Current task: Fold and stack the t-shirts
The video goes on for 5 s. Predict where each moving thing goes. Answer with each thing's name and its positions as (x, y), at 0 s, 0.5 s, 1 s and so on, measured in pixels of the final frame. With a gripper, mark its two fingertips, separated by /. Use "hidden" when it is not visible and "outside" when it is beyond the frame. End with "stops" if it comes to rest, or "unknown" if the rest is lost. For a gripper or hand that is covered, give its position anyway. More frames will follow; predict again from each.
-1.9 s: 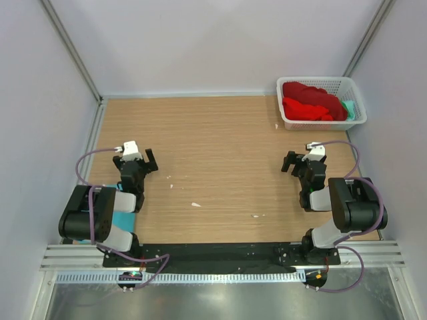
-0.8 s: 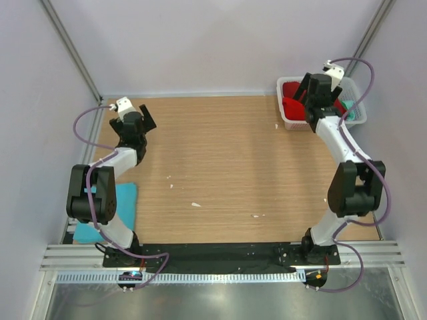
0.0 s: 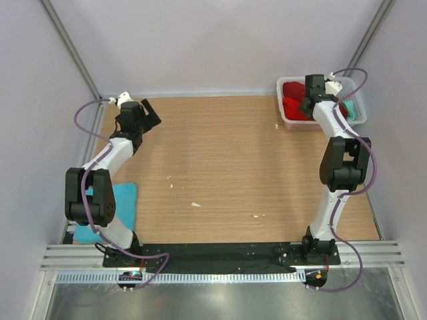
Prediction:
bright red t-shirt: (306, 111) (306, 111) (306, 111) (306, 111) (306, 111) (306, 111) (313, 102) (334, 75) (331, 66) (262, 160) (228, 208)
dark red t-shirt: (316, 99) (316, 99) (316, 99) (316, 99) (316, 99) (316, 99) (316, 92) (334, 95) (330, 95) stops
mint green t-shirt: (348, 109) (348, 109) hidden hidden hidden (348, 109) hidden hidden (313, 111) stops
robot's left gripper: (139, 125)/(156, 116) (140, 137)/(157, 125) (165, 142)/(184, 136) (174, 146)/(187, 143) (177, 148)/(189, 145) (176, 150)/(188, 147) (175, 153)/(189, 149) (169, 156)/(185, 149) (166, 149)/(183, 143) (140, 140)/(162, 134) (174, 170)/(194, 169)
robot's right gripper: (305, 112)/(309, 115) (308, 107)/(312, 110) (324, 111)/(331, 117) (316, 106)/(322, 111) (320, 111)/(328, 116) (314, 115)/(315, 115) (327, 79)/(327, 79) (369, 1)/(369, 1) outside (214, 112)/(222, 113) (233, 187)/(247, 186)

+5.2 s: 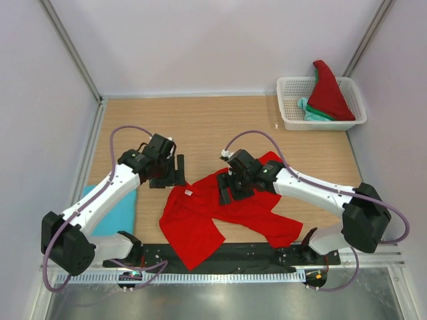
bright red t-shirt: (228, 207) (228, 207) (228, 207) (251, 183) (274, 159) (327, 137) (291, 131) (239, 151) (231, 175) (227, 186) (226, 185)
robot's left gripper: (166, 186)/(185, 184) (165, 196)/(183, 194) (167, 198)/(177, 198) (179, 178)/(179, 178) (189, 141)/(189, 141) (193, 126)/(205, 130) (168, 126)/(185, 130) (143, 146)/(167, 147) (184, 165)/(205, 164) (189, 168)/(207, 166) (196, 165)/(206, 163)
robot's right gripper: (221, 202)/(235, 198) (216, 197)/(228, 192) (218, 192)/(225, 190) (246, 161)/(246, 161) (344, 102)/(344, 102) (319, 34)/(319, 34) (394, 18)/(394, 18) (172, 110)/(184, 110) (246, 132)/(261, 134) (261, 169)/(278, 173) (261, 178)/(277, 182)

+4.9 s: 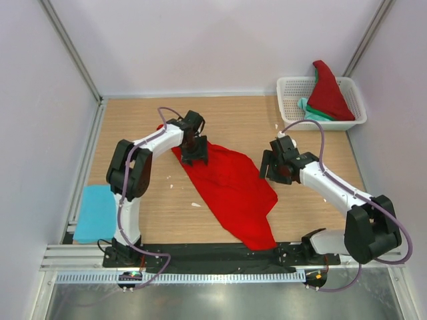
bright red t-shirt: (227, 186) (222, 177) (217, 169) (213, 161) stops
robot's left gripper: (194, 166)/(207, 164) (200, 162)/(200, 162) (171, 148)/(172, 148) (155, 188)/(173, 183) (179, 171)/(193, 169) (181, 166)/(194, 164) (171, 178)/(184, 174) (173, 194)/(179, 191) (178, 198)/(185, 197) (180, 199)/(188, 198) (179, 202)/(187, 201)
robot's right gripper: (261, 177)/(277, 180) (263, 187)/(272, 189) (267, 163)/(267, 163) (252, 121)/(267, 122) (293, 169)/(306, 178) (296, 158)/(304, 166) (296, 156)/(300, 164) (298, 162)/(298, 162) (296, 167)/(296, 167) stops

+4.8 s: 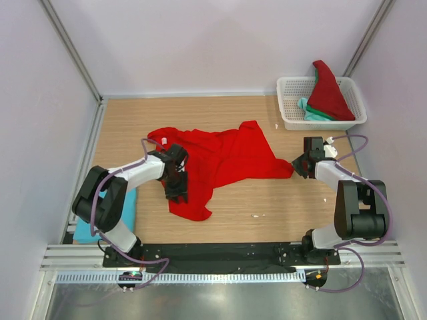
bright red t-shirt: (213, 162) (213, 162) (214, 158) (212, 148) (173, 137) (122, 191) (196, 187) (215, 180) (219, 174) (217, 177) (211, 183)
robot's left gripper: (180, 202)/(187, 201) (180, 205)/(187, 204) (182, 198)/(182, 198) (162, 122)/(162, 122) (99, 67)/(99, 67) outside (177, 54)/(177, 54) (202, 89)/(202, 89) (200, 69)/(200, 69) (191, 89)/(191, 89) (170, 90)/(170, 90)
robot's right gripper: (295, 168)/(295, 168) (294, 168)/(294, 168) (294, 169)/(294, 169) (290, 147)/(290, 147) (306, 110)/(306, 110) (328, 119)/(328, 119) (291, 141)/(291, 141) (301, 161)/(301, 161) (311, 151)/(311, 151) (301, 152)/(301, 152) (296, 172)/(296, 172)

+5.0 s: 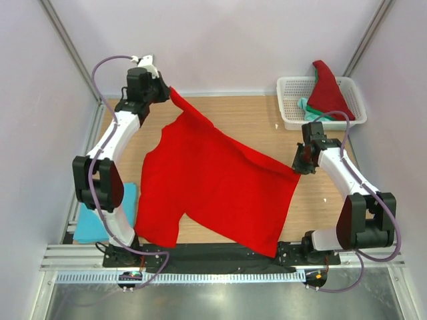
robot's left gripper: (170, 90)/(170, 90) (160, 120)/(160, 120) (156, 132)/(156, 132) (156, 142)/(156, 142) (142, 145)/(158, 141) (166, 126)/(176, 124) (168, 131)/(175, 130) (170, 127)/(170, 127) (163, 124)/(173, 120) (152, 129)/(163, 126) (157, 147)/(167, 144)
robot's right gripper: (296, 172)/(296, 172) (293, 181)/(293, 181) (290, 189)/(290, 189) (289, 191)/(289, 191) (284, 174)/(298, 181) (292, 168)/(305, 176) (289, 170)/(302, 179) (295, 165)/(295, 165) (291, 157)/(302, 164) (263, 181)/(275, 184) (268, 190)/(277, 191)

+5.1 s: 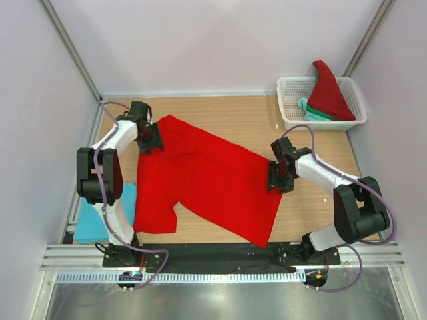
bright red t-shirt: (206, 179) (208, 175) (211, 173) stops
robot's left gripper: (153, 153)/(163, 149) (148, 151)/(158, 147) (166, 132)/(178, 129) (178, 139)/(185, 139) (177, 142)/(184, 143) (177, 140)/(182, 140) (176, 139)/(181, 140) (179, 139)/(180, 139) (178, 143)/(178, 143) (183, 157)/(184, 157) (171, 157)/(183, 155)
robot's right gripper: (269, 191)/(279, 192) (271, 174)/(282, 176) (278, 156)/(292, 159) (281, 149)/(297, 153) (278, 157)/(295, 161) (277, 159)/(294, 163) (277, 160)/(293, 163) (276, 161)/(292, 164) (274, 162)/(290, 165) (274, 167)/(289, 170) (270, 167)/(285, 171)

